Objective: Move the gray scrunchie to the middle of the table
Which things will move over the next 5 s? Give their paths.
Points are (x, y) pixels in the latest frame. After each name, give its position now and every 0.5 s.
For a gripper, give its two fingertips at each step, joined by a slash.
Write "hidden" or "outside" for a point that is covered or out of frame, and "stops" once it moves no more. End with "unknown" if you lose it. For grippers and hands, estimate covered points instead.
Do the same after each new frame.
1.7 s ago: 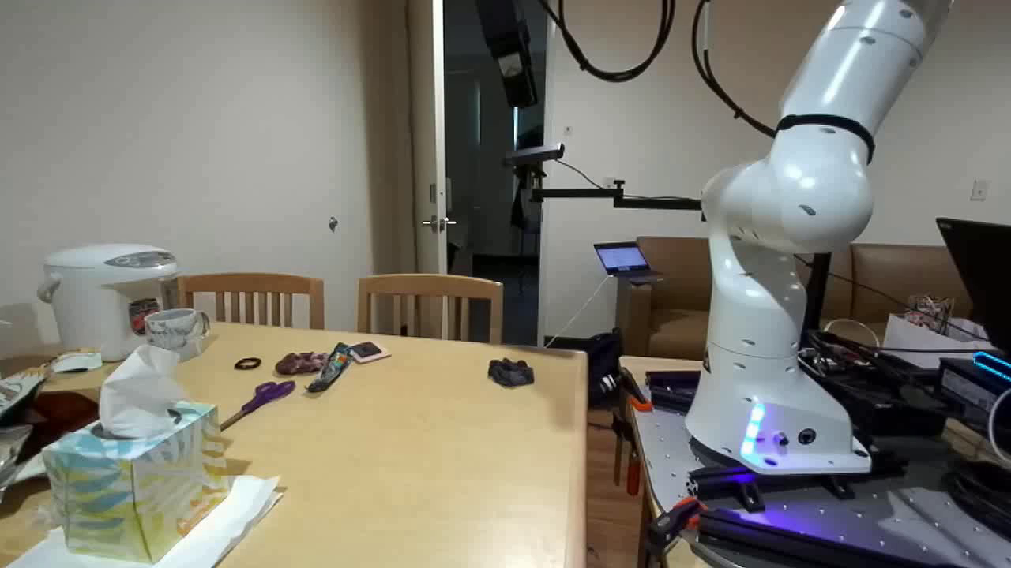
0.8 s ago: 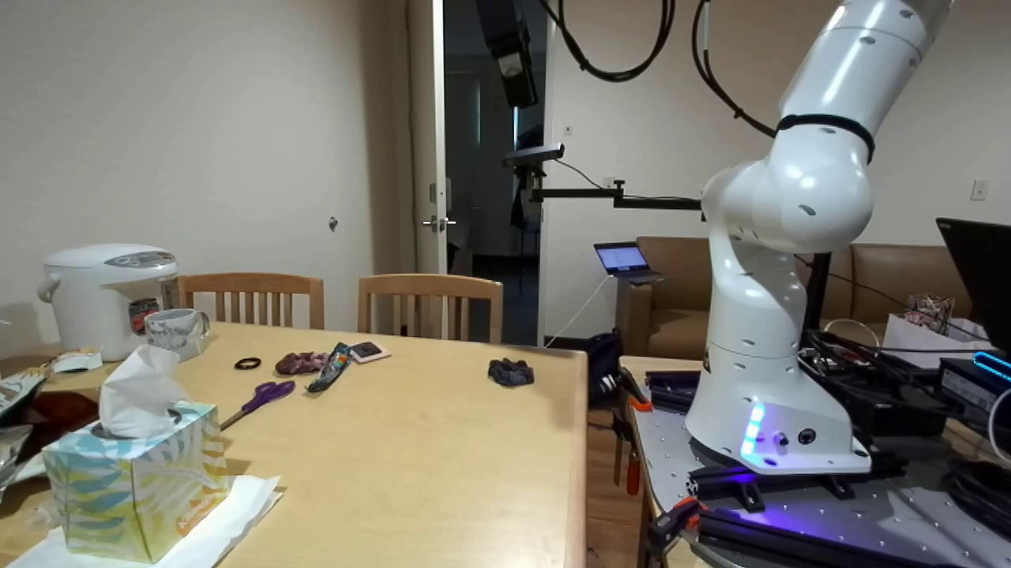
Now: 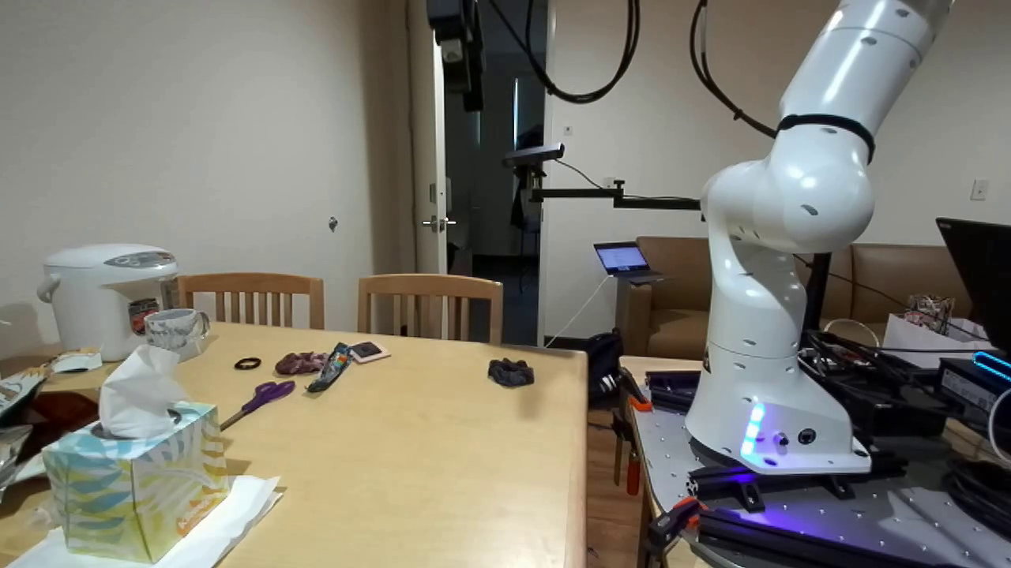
gripper: (475, 110)/(459, 95) (453, 165)/(433, 154) (470, 228)/(445, 228) (489, 264)/(461, 266) (480, 263)/(452, 267) (484, 281)/(452, 293) (507, 308)/(465, 315) (514, 338)/(464, 334) (535, 348)/(488, 350) (559, 344)/(516, 358) (557, 338)/(517, 357)

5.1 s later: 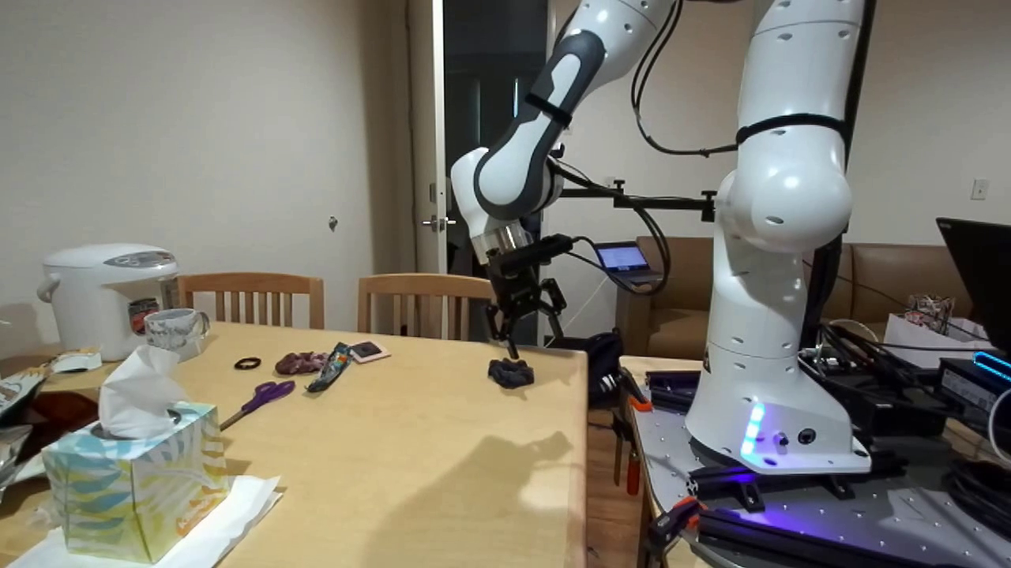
gripper: (558, 337)/(518, 358) (541, 348)/(500, 363) (538, 363)/(499, 374) (534, 354)/(496, 362) (509, 359)/(468, 364) (507, 360)/(464, 364) (518, 349)/(478, 359) (510, 342)/(470, 352) (522, 361)/(482, 373) (528, 372)/(489, 383) (519, 368)/(484, 379)

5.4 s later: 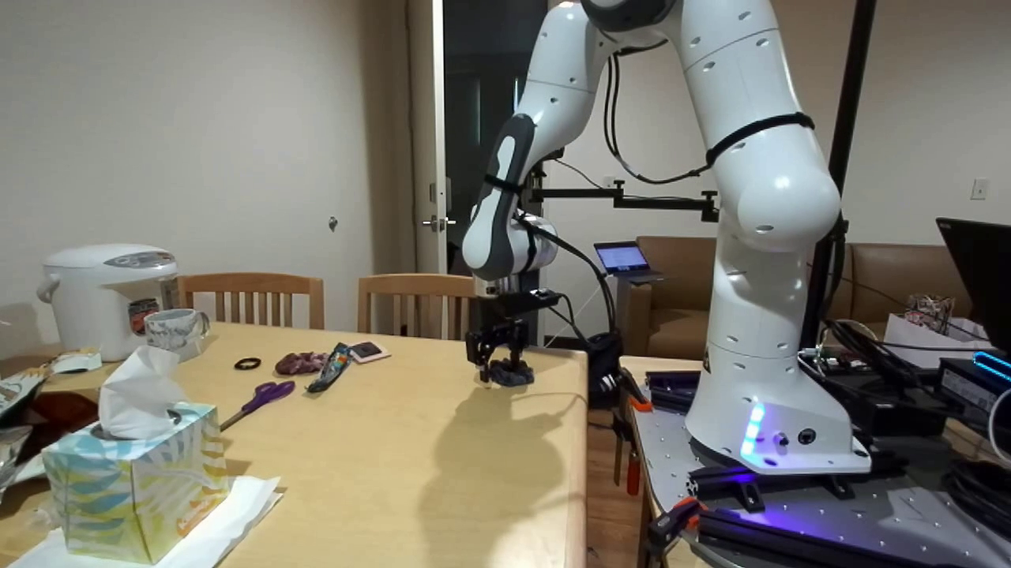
gray scrunchie: (510, 372) (508, 373) (503, 373) (489, 358) (461, 322) (429, 286) (407, 255) (389, 245) (386, 245) (384, 244) (360, 247)
gripper: (515, 370)/(486, 381) (509, 380)/(496, 385) (503, 379)/(501, 380) (492, 358)/(490, 358) (462, 318)/(460, 319) (428, 281)/(426, 282) (405, 244)/(402, 244) (386, 237)/(384, 238) (385, 237)/(383, 238) (385, 237)/(383, 238) (360, 226)/(357, 226)

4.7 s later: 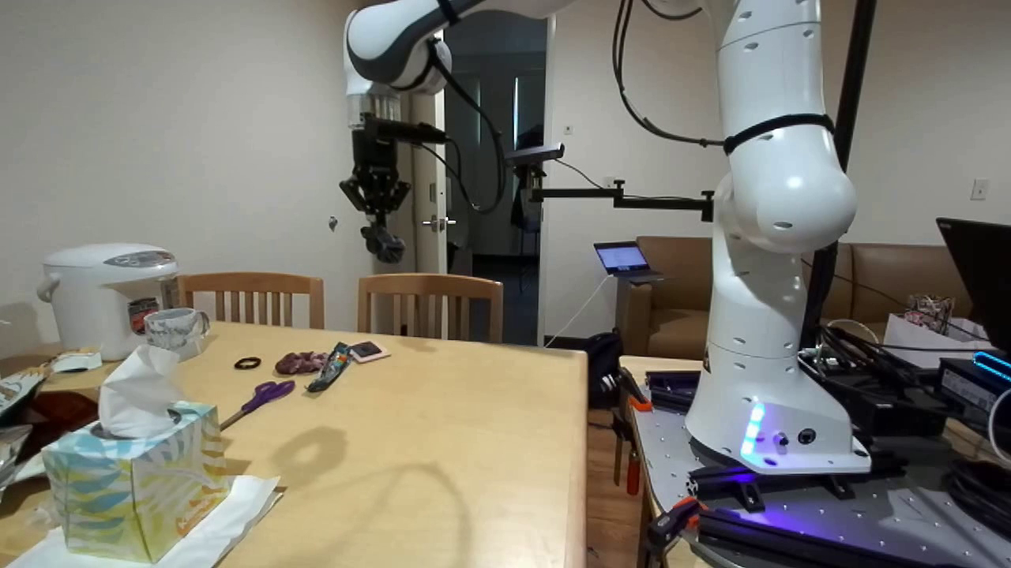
gray scrunchie: (382, 243) (340, 251) (316, 258) (301, 265) (286, 271) (281, 367) (306, 401) stops
gripper: (381, 236)/(378, 236) (339, 233)/(336, 233) (292, 267)/(289, 268) (284, 266)/(280, 267) (280, 265)/(277, 265) (278, 265)/(259, 267) (278, 266)/(259, 267) (286, 260)/(244, 262) (330, 239)/(281, 244) (394, 212)/(352, 219) (409, 199)/(373, 207)

